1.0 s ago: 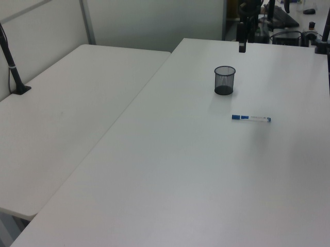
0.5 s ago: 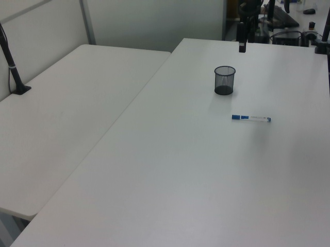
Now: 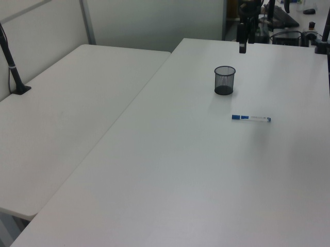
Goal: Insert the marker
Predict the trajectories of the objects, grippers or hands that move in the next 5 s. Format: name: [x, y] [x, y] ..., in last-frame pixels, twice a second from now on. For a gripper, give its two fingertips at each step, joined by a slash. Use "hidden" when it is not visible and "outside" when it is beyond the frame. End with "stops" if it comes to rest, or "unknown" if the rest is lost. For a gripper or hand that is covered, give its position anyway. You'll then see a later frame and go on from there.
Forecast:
blue and white marker: [251, 118] [251, 118] [251, 118] [251, 118] [251, 120] [246, 114] [231, 76] [220, 47] [219, 52] [222, 68] [223, 77]
gripper: [251, 44]/[243, 53] [252, 68]/[245, 78] [252, 98]/[247, 109] [246, 113]/[243, 121] [243, 119]/[242, 122] [240, 115]/[239, 117] [222, 67]/[221, 69] [214, 37]/[212, 39] [214, 46]/[212, 47] [214, 58]/[211, 59] [218, 56]/[210, 61]

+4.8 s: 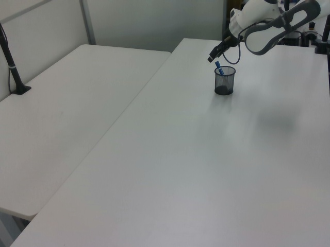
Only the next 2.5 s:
gripper: [216, 56]/[210, 61] [219, 55]/[211, 60] [225, 50]/[215, 54] [237, 44]/[226, 52] [243, 45]/[233, 53] [244, 45]/[233, 53]

